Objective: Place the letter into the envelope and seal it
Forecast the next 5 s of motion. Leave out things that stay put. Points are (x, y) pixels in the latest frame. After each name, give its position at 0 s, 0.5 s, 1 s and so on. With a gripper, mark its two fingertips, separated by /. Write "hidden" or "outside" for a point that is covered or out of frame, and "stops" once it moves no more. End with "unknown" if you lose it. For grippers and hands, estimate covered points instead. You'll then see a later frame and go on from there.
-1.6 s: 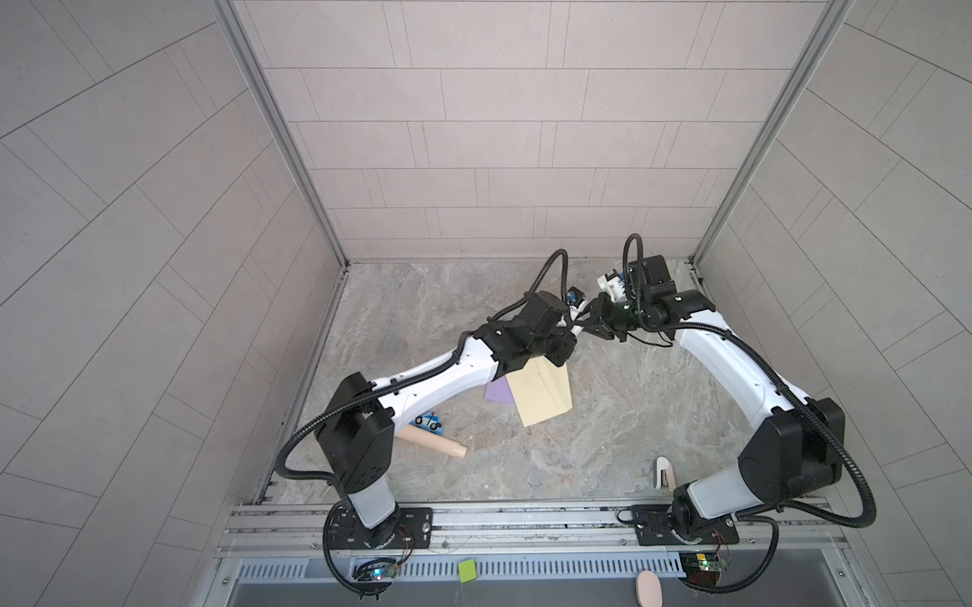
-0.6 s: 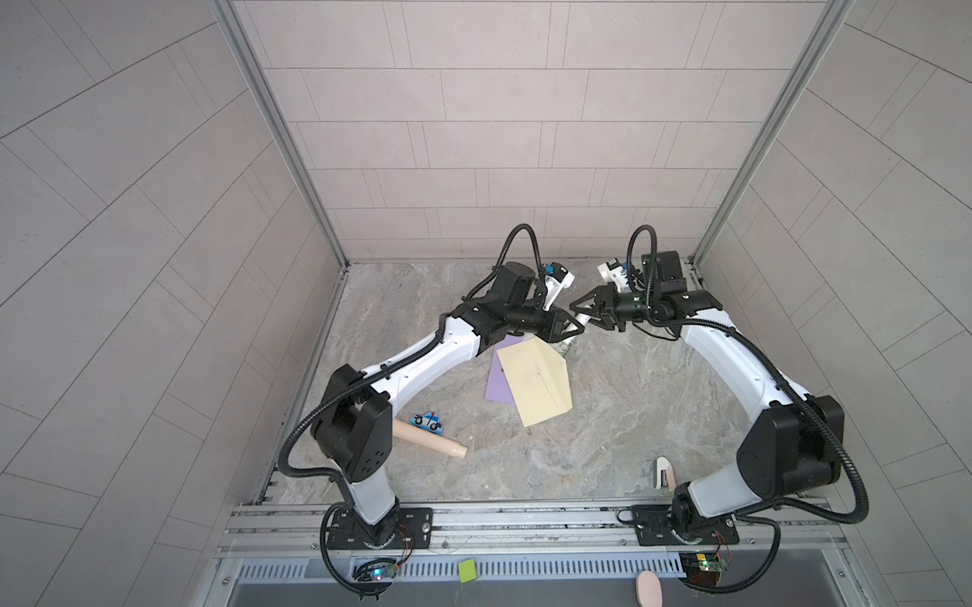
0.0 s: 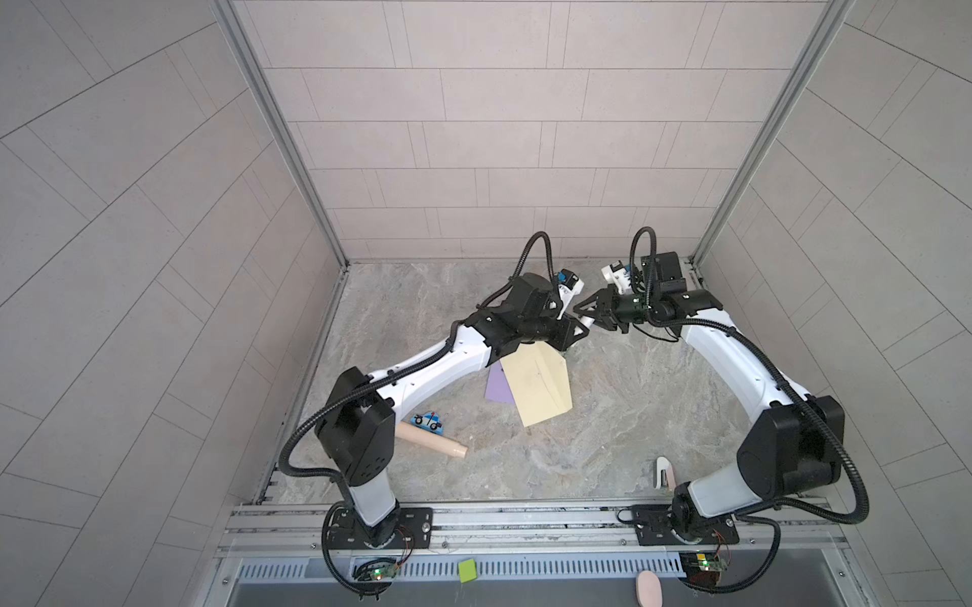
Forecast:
white glue stick: (585, 323) (584, 320) (583, 317) (582, 314) (587, 317) (592, 319) (591, 320) (586, 320) (585, 322) (565, 348) (540, 368)
left gripper: (588, 332)/(579, 322) (586, 330)/(577, 320) (585, 327)/(576, 318) (583, 325)/(574, 316) (587, 328)/(579, 319) (591, 331)/(584, 323) (589, 332)/(583, 325) (583, 332)/(577, 325) (583, 334)/(577, 326) (538, 331)/(535, 323) (506, 346)/(508, 337)
right gripper: (576, 308)/(586, 319) (577, 306)/(587, 317) (579, 304)/(587, 315) (580, 302)/(588, 313) (585, 306)/(593, 316) (590, 310)/(598, 319) (589, 313)/(597, 322) (585, 316)/(592, 325) (579, 323)/(586, 331) (565, 335)/(574, 343) (536, 360)/(545, 369)

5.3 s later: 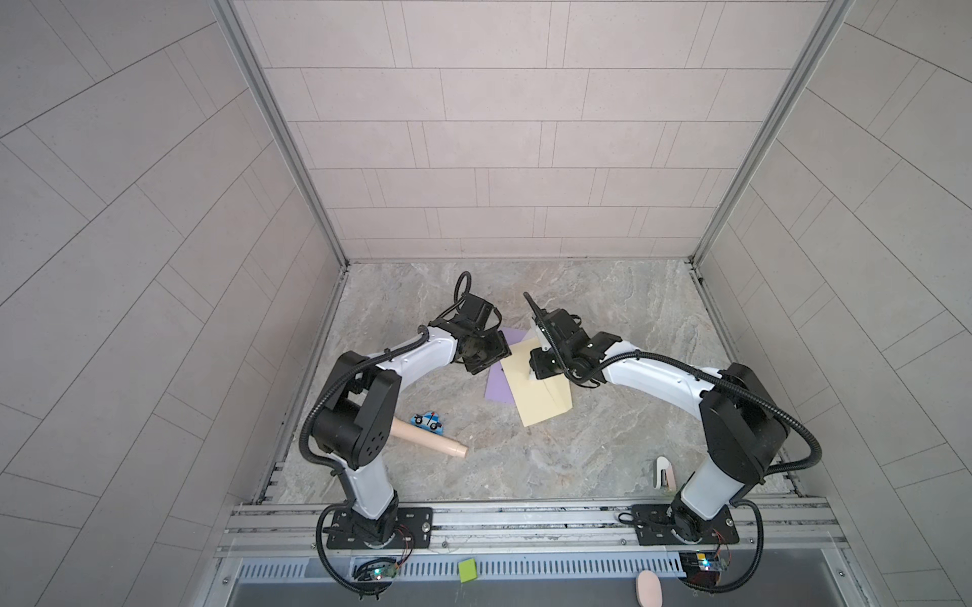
left gripper: (504, 360)/(509, 352) (506, 361)/(512, 354) (508, 363)/(514, 357) (514, 364)/(520, 358) (522, 364)/(528, 358) (517, 376)/(523, 371) stops

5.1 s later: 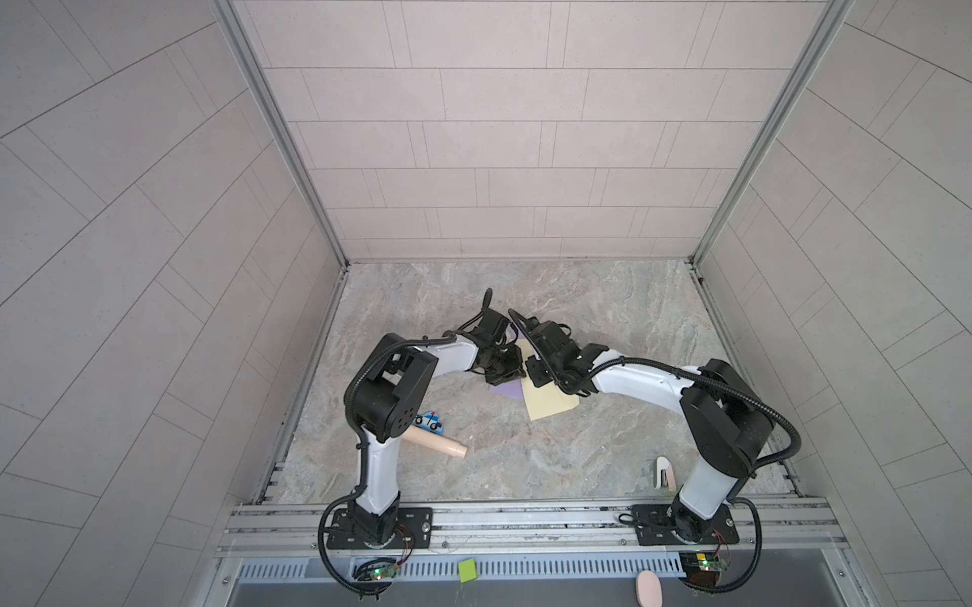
white glue stick: (533, 375) (536, 374) (539, 372) (551, 367) (578, 356) (605, 345) (596, 373) (590, 381) stops
right gripper: (527, 372)/(536, 382) (530, 371)/(539, 381) (533, 369)/(542, 379) (546, 364)/(555, 372) (574, 351)/(583, 357) (602, 338)/(611, 343) (593, 362)/(603, 367) (584, 369)/(596, 373) (573, 369)/(583, 372) (557, 367)/(564, 371) (546, 374)/(552, 377)

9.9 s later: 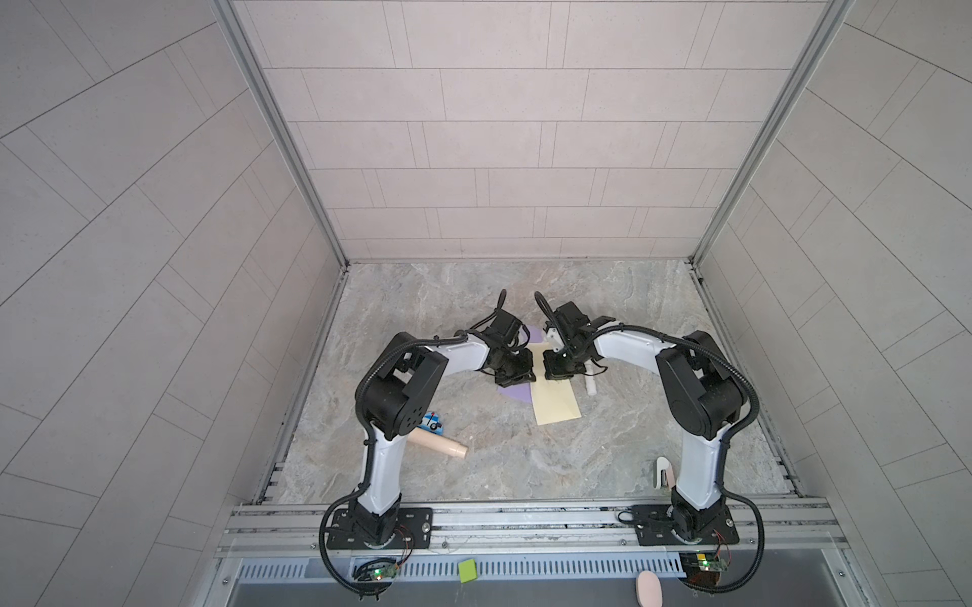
left gripper: (530, 384)/(536, 379) (533, 385)/(539, 381) (531, 385)/(537, 381) (530, 388)/(536, 383) (524, 392)/(530, 387) (527, 386)/(533, 381) (532, 379)/(536, 373) (533, 354)/(537, 348) (533, 333)/(539, 327) (518, 353)/(524, 347) (517, 374)/(523, 369)
right gripper: (545, 376)/(551, 379) (553, 385)/(559, 388) (575, 355)/(583, 361) (598, 369)/(611, 373) (595, 379)/(607, 384) (582, 378)/(591, 382) (577, 376)/(586, 381) (576, 376)/(585, 381) (577, 374)/(585, 379) (577, 371)/(584, 376) (559, 399)/(565, 405)

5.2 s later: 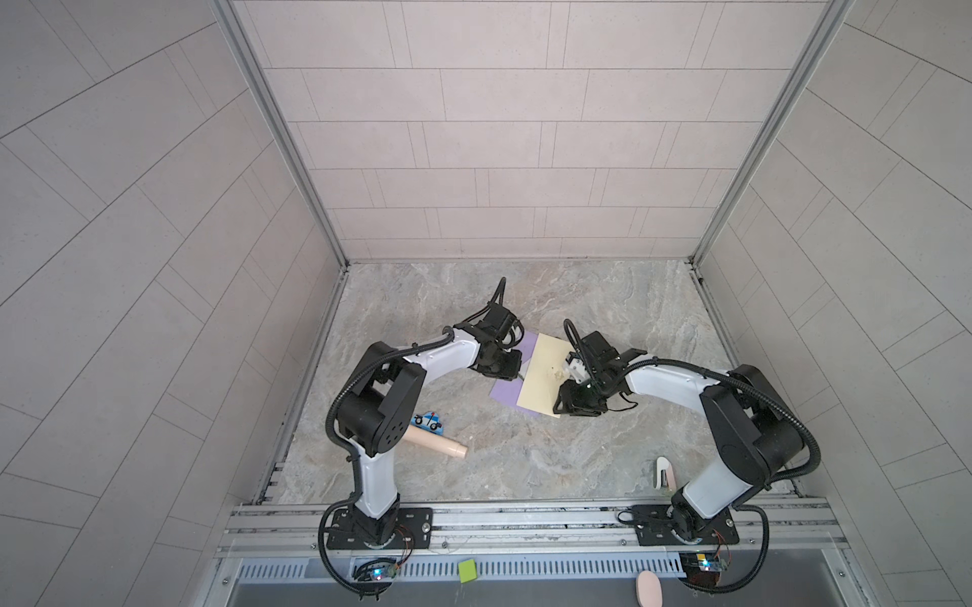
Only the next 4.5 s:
yellow envelope: (547, 375) (545, 374) (540, 370) (537, 366) (534, 362) (534, 346) (561, 324) (585, 308) stops
right gripper: (553, 408)/(559, 414) (548, 403)/(555, 410) (547, 395)/(552, 400) (545, 389)/(550, 394) (538, 383)/(543, 388) (537, 369)/(542, 373) (562, 341)/(567, 346) (595, 326)/(603, 330) (614, 347)/(623, 352) (589, 360)/(597, 365)

